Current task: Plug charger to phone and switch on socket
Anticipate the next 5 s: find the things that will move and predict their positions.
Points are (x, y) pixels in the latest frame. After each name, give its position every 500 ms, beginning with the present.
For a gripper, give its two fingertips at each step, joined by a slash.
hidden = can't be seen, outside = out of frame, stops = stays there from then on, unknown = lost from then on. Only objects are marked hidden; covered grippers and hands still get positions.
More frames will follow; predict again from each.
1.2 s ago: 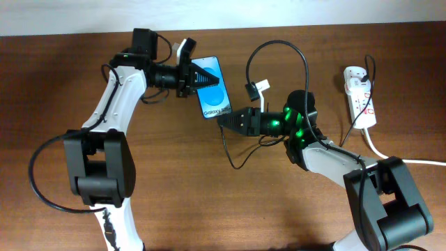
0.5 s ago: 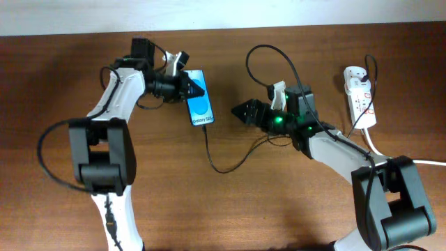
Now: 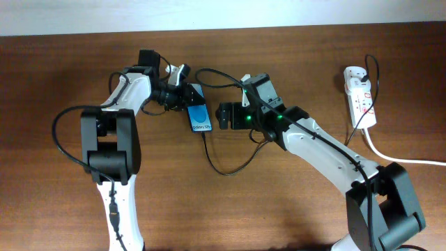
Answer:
robot's left gripper: (200, 104)/(205, 101) (191, 107)/(200, 103) (173, 105)/(188, 101) (145, 59)/(176, 54) stops
robot's right gripper: (217, 113)/(246, 112) (218, 114)/(247, 112) (221, 113)/(250, 111) (378, 80)/(410, 103) (403, 86)/(426, 110) (378, 95)/(407, 107) (370, 94)/(399, 105) (369, 97)/(397, 108) (367, 95)/(395, 106) stops

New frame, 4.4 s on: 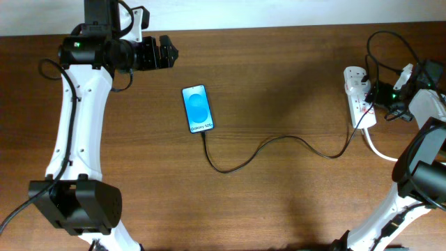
robot's left gripper: (144, 59)/(176, 54) (144, 59)/(176, 54) (144, 59)/(176, 54) (144, 59)/(176, 54) (144, 59)/(176, 54) (144, 59)/(176, 54) (144, 59)/(176, 54) (144, 59)/(176, 54) (144, 59)/(176, 54) (144, 59)/(176, 54) (111, 102)/(150, 103)
robot's right gripper: (367, 96)/(394, 109) (367, 94)/(393, 108) (366, 94)/(393, 108) (364, 96)/(391, 110) (397, 71)/(429, 87) (311, 79)/(347, 81) (330, 164)/(374, 158) (328, 142)/(370, 140) (309, 153)/(346, 148) stops

